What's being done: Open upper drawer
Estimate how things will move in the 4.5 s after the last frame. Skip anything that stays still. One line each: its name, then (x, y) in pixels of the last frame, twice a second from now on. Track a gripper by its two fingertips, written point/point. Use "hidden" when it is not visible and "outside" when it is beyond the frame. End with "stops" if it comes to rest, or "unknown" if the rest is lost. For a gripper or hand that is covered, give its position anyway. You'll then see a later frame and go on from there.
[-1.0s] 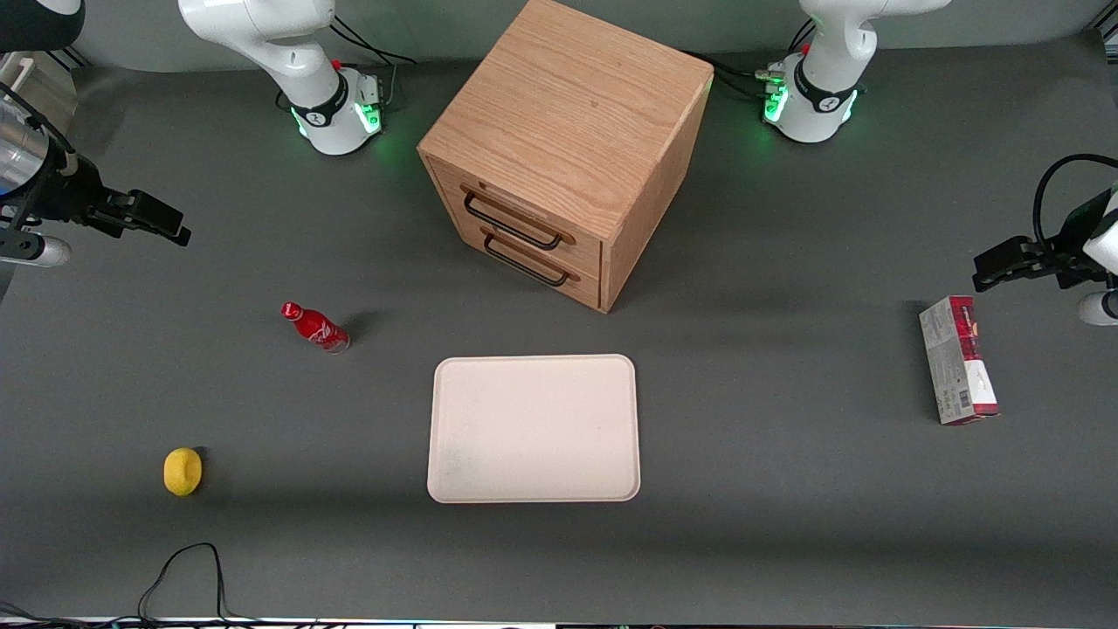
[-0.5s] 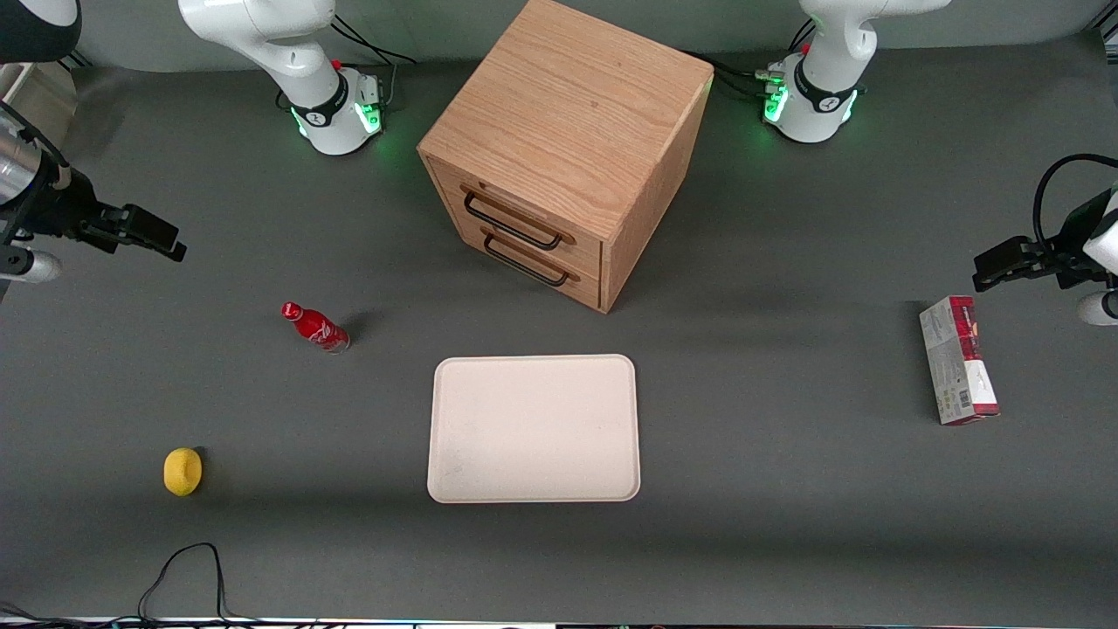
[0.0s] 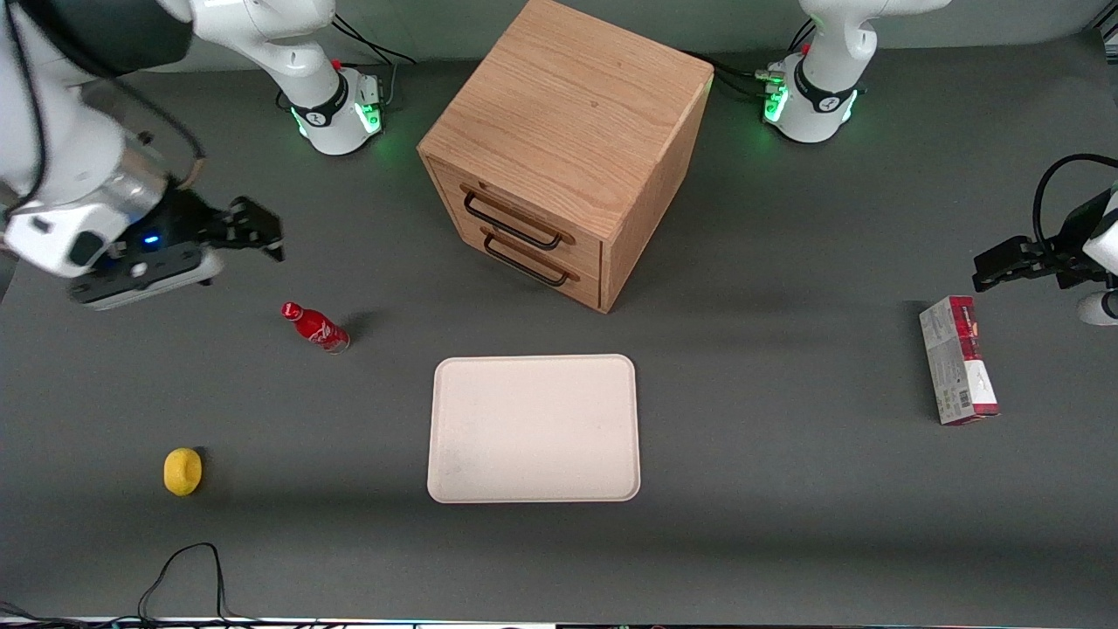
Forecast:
wooden upper drawer with black handle: (552, 164) (552, 164) (552, 164) (552, 164) (552, 164) (552, 164) (544, 177) (517, 218) (489, 262) (489, 262)
left gripper: (279, 259)/(281, 243) (431, 133)/(417, 116) (505, 163)/(479, 146) (515, 184)/(488, 168) (524, 206)/(497, 190) (523, 220)/(506, 209) (507, 238)/(500, 231) (476, 285)/(469, 277) (416, 335)/(408, 324) (241, 372)/(236, 346)

